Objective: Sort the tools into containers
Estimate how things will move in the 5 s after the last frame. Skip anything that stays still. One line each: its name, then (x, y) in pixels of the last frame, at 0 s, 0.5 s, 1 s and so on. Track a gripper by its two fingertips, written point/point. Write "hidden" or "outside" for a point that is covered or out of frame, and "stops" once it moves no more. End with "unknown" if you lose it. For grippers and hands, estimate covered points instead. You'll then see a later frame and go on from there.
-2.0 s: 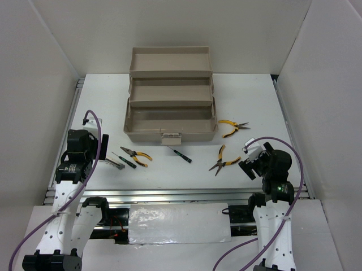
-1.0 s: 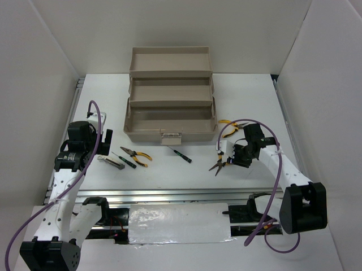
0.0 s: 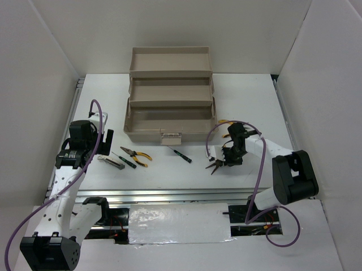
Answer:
yellow-handled long-nose pliers: (222, 161) (211, 164) (188, 145) (180, 130) (188, 129) stops
robot's left gripper: (87, 140)/(107, 144) (86, 140)/(106, 144) (86, 140)/(106, 144) (86, 140)/(107, 144) (89, 139)/(109, 144) (117, 146)/(125, 162) (136, 152)/(134, 165) (144, 158)/(141, 166) (145, 163)/(144, 166) (148, 164)/(147, 166) (146, 166)/(145, 168)
robot's right gripper: (229, 165)/(229, 163) (224, 170)/(224, 168) (192, 149)/(192, 147) (186, 128)/(187, 127) (189, 127)/(193, 119) (213, 122)/(221, 114) (225, 132)/(233, 126) (228, 134)/(236, 128) (231, 133)/(238, 128) stops

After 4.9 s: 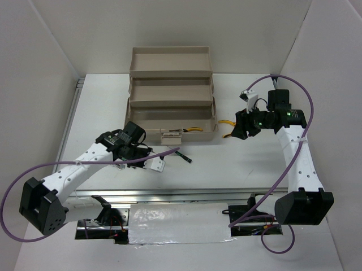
yellow and black pliers: hidden (157, 131) hidden (169, 128) stops
yellow-handled long-nose pliers: (232, 128) (232, 128) (232, 128) (232, 128) (232, 128) (232, 128) (234, 127) (241, 126) (253, 111) (211, 108) (190, 106)
robot's left gripper: (147, 163)/(146, 165) (160, 144)/(159, 147) (170, 134)/(170, 136) (171, 114)/(170, 130) (126, 97)/(143, 116) (114, 113)/(133, 126) (114, 114)/(133, 125) (113, 111)/(132, 123) (113, 112)/(132, 123) (105, 111)/(126, 119) (100, 114)/(121, 119)
robot's right gripper: (232, 134)/(240, 129) (231, 135)/(240, 130) (230, 139)/(243, 132) (233, 134)/(246, 130) (238, 128)/(246, 128) (234, 131)/(243, 134) (231, 132)/(239, 135) (243, 131)/(243, 131) (258, 114)/(258, 114) (217, 101)/(217, 101) (194, 105)/(194, 105)

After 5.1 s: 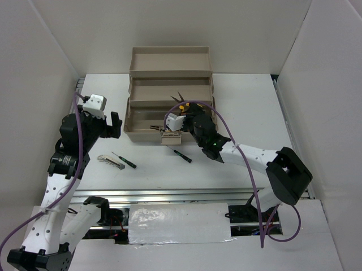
yellow-handled long-nose pliers: (187, 106) (190, 112) (193, 117) (195, 122) stops
robot's left gripper: (100, 115)/(121, 120) (98, 116)/(119, 120) (99, 117)/(120, 121) (101, 114)/(121, 120) (111, 136)/(123, 149) (122, 151)/(122, 166) (133, 155)/(131, 168) (134, 163)/(133, 167) (153, 149)/(152, 153) (176, 81)/(177, 85) (173, 74)/(179, 91)
robot's right gripper: (192, 103)/(192, 103) (192, 109)/(192, 109) (189, 109)/(187, 98) (201, 81)/(213, 69) (224, 128)/(236, 121) (229, 128)/(242, 123) (231, 131)/(243, 127) (232, 131)/(244, 127) (231, 131)/(243, 127) (225, 133)/(237, 128) (211, 148)/(220, 137)

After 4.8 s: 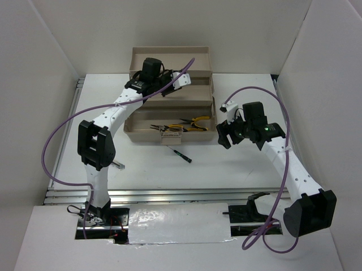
black and green screwdriver: (181, 155) (181, 155) hidden hidden (181, 155) (182, 159) (192, 129) hidden hidden (191, 81) (191, 81)
robot's left gripper: (176, 83)/(178, 88) (132, 52)/(149, 68) (92, 90)/(115, 102) (95, 93)/(117, 105) (94, 90)/(117, 101) (94, 91)/(116, 102) (97, 94)/(118, 105) (94, 104)/(115, 111) (106, 129)/(117, 144) (111, 152)/(109, 168) (113, 152)/(108, 165)
robot's right gripper: (219, 142)/(230, 133) (194, 160)/(199, 151) (188, 163)/(191, 157) (185, 161)/(188, 156) (189, 161)/(190, 158) (198, 168)/(199, 165) (201, 128)/(202, 125) (203, 85)/(204, 83) (200, 92)/(202, 80) (207, 90)/(219, 75) (221, 102)/(235, 93)

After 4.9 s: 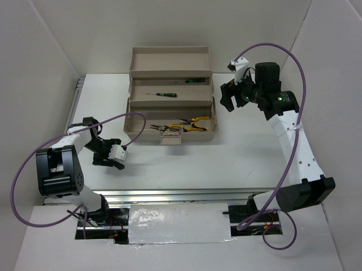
black and green screwdriver: (163, 95) (163, 95) (163, 95) (163, 95) (163, 95) (163, 96) (163, 96) (163, 96) (163, 96) (165, 98) (165, 102)
silver utility knife: (111, 162) (111, 162) (116, 140) (142, 69) (148, 47) (158, 55) (161, 59) (161, 59) (161, 59) (160, 62) (158, 64)
robot's left gripper: (112, 151)/(108, 165) (111, 159)/(108, 165) (111, 147)/(110, 154) (138, 63)/(143, 70) (141, 37)/(148, 41) (148, 49)/(157, 56) (149, 40)/(156, 50) (155, 60)/(160, 71) (155, 70)/(158, 78) (157, 75)/(158, 79) (157, 80)/(157, 83)
robot's right gripper: (220, 101)/(234, 91) (222, 104)/(236, 95) (223, 108)/(236, 100) (224, 109)/(236, 104) (224, 110)/(236, 105) (218, 115)/(230, 109) (210, 129)/(220, 120) (208, 135)/(217, 124) (207, 136)/(216, 125) (204, 137)/(210, 128) (190, 150)/(194, 142)

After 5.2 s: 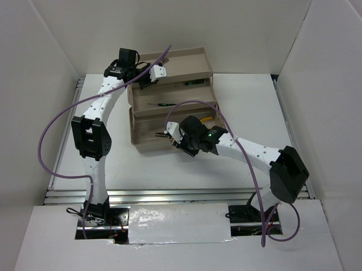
yellow-handled long-nose pliers: hidden hidden (192, 134) (192, 134) hidden hidden hidden hidden hidden (195, 141) (196, 145)
yellow and black pliers: (173, 134) (173, 133) (173, 134) (173, 134) (173, 134) (171, 135) (171, 135) hidden hidden (175, 142) (176, 148)
silver utility knife: (158, 65) (158, 64) (157, 65) (157, 66) (157, 66) (160, 67) (162, 75) (163, 87) hidden (161, 107) (161, 118)
beige cantilever toolbox: (173, 100) (173, 99) (173, 100) (173, 100) (173, 100) (174, 102) (174, 104) (175, 102) (176, 113) (175, 119) (176, 126)
robot's left gripper: (157, 80)/(157, 83) (157, 79)/(158, 82) (156, 80)/(157, 83) (156, 81)/(157, 83) (156, 81)/(157, 83) (158, 83)/(158, 85) (158, 93)/(158, 96) (157, 108)/(157, 110) (158, 125)/(158, 126) (159, 131)/(159, 132) (162, 131)/(162, 136)
robot's right gripper: (185, 151)/(187, 147) (181, 150)/(183, 146) (179, 142)/(186, 134) (185, 137)/(191, 126) (180, 148)/(183, 136) (177, 144)/(177, 141) (177, 143)/(177, 141) (177, 141)/(177, 139) (179, 140)/(183, 128) (182, 128)/(189, 116) (187, 123)/(195, 114)

